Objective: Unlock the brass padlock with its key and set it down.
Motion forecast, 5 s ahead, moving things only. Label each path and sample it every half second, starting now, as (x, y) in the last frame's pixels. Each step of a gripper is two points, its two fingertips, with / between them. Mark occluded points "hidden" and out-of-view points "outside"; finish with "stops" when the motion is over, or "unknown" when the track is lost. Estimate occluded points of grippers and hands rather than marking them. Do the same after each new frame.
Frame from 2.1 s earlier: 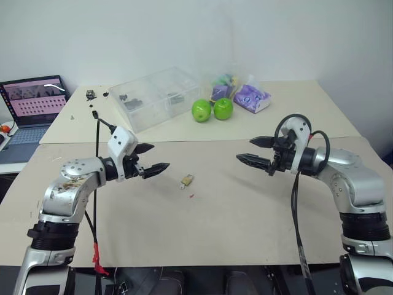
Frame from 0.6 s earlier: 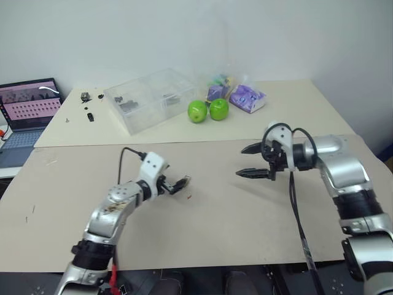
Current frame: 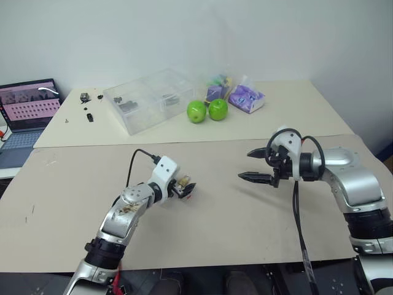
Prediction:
brass padlock: (185, 181) (187, 180) (188, 180) (191, 182) (200, 190) (209, 198) (205, 198) (203, 197) stops
small silver key: (180, 187) (182, 187) hidden hidden hidden hidden (196, 196) (193, 195) stops
left gripper: (179, 172)/(196, 183) (177, 178)/(195, 190) (181, 179)/(194, 188) (189, 182)/(192, 185) (198, 187)/(199, 193) (207, 193)/(206, 202) (197, 177)/(197, 200) (169, 166)/(172, 189) (168, 165)/(174, 189) (172, 165)/(176, 190) (173, 166)/(176, 191)
right gripper: (247, 155)/(238, 175) (246, 153)/(237, 174) (247, 153)/(237, 174) (248, 154)/(238, 174) (250, 156)/(239, 176) (252, 158)/(239, 178) (246, 162)/(235, 183) (219, 172)/(212, 194) (205, 176)/(198, 197) (202, 181)/(193, 200) (202, 184)/(196, 198)

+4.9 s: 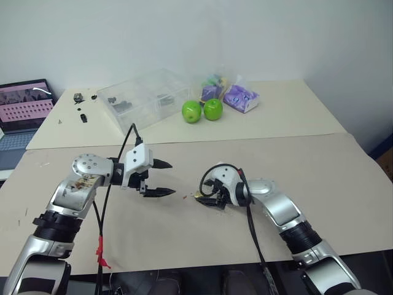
brass padlock: (201, 197) (206, 189) (212, 175) (212, 171) (218, 164) (227, 159) (222, 155) (222, 153) (223, 152) (224, 155) (225, 156)
small silver key: (192, 194) (197, 187) (203, 174) (201, 170) (206, 163) (215, 159) (210, 154) (210, 152) (210, 149) (211, 152) (211, 154)
left gripper: (173, 167)/(176, 191) (175, 166)/(179, 189) (184, 172)/(191, 184) (198, 169)/(201, 171) (198, 166)/(201, 168) (193, 164)/(195, 165) (198, 168)/(200, 169) (201, 166)/(204, 166) (205, 163)/(208, 163) (216, 161)/(219, 164) (212, 160)/(215, 163)
right gripper: (203, 183)/(195, 199) (204, 184)/(200, 192) (209, 168)/(207, 178) (207, 164)/(205, 175) (214, 157)/(211, 169) (222, 153)/(220, 164) (217, 148)/(215, 161) (217, 146)/(215, 159) (218, 144)/(216, 158) (219, 147)/(216, 160) (219, 148)/(216, 162)

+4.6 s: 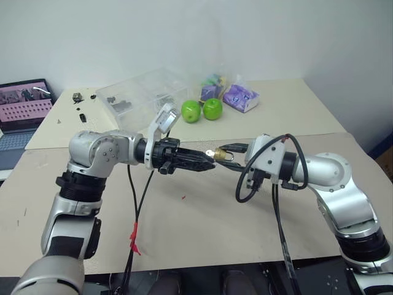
left gripper: (214, 161)/(216, 167) (212, 159)/(214, 162) (210, 158)/(212, 158) (209, 157)/(211, 155) (212, 156)/(209, 152) (212, 156)/(209, 151) (212, 155)/(211, 152) (212, 155)/(213, 154) (211, 156)/(211, 154) (210, 157)/(208, 155) (209, 159)/(206, 155)

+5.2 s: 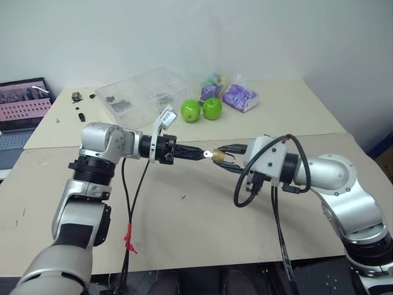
brass padlock: (223, 157) (228, 159) (233, 161) (229, 158) (225, 160) (225, 162) (225, 163) (225, 163) (222, 163) stops
small silver key: (209, 154) (214, 156) (220, 159) (216, 155) hidden hidden hidden hidden hidden hidden hidden
left gripper: (206, 158)/(205, 153) (207, 158)/(208, 155) (208, 157)/(211, 157) (218, 160)/(216, 157) (223, 161)/(224, 158) (223, 162)/(226, 159) (223, 162)/(226, 159) (223, 162)/(225, 160) (220, 162)/(223, 159) stops
right gripper: (217, 148)/(213, 162) (222, 151)/(218, 164) (227, 153)/(223, 166) (224, 150)/(220, 163) (220, 152)/(216, 165) (220, 154)/(216, 167) (221, 152)/(216, 167) (223, 144)/(216, 170) (231, 147)/(227, 159) (234, 151)/(233, 153) (224, 160)/(223, 163)

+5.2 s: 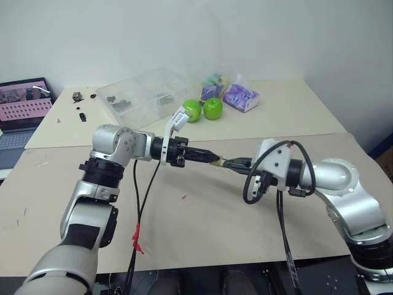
brass padlock: (219, 162) (218, 163) (217, 162) (211, 164) (203, 170) (206, 181) (210, 199) (210, 198) (206, 197) (208, 198) (210, 198)
left gripper: (218, 161)/(220, 159) (217, 161)/(219, 158) (216, 160)/(218, 157) (210, 162)/(213, 159) (203, 168)/(205, 166) (206, 179)/(208, 176) (211, 196)/(214, 193) (209, 194)/(213, 192) (190, 176)/(196, 180) (164, 156)/(174, 172) (162, 147)/(171, 170)
right gripper: (223, 162)/(222, 165) (220, 161)/(219, 163) (219, 160)/(218, 163) (229, 157)/(229, 159) (239, 155)/(238, 166) (230, 160)/(225, 190) (235, 165)/(228, 193) (235, 164)/(227, 193) (232, 162)/(225, 192) (237, 162)/(231, 189) (247, 160)/(241, 184)

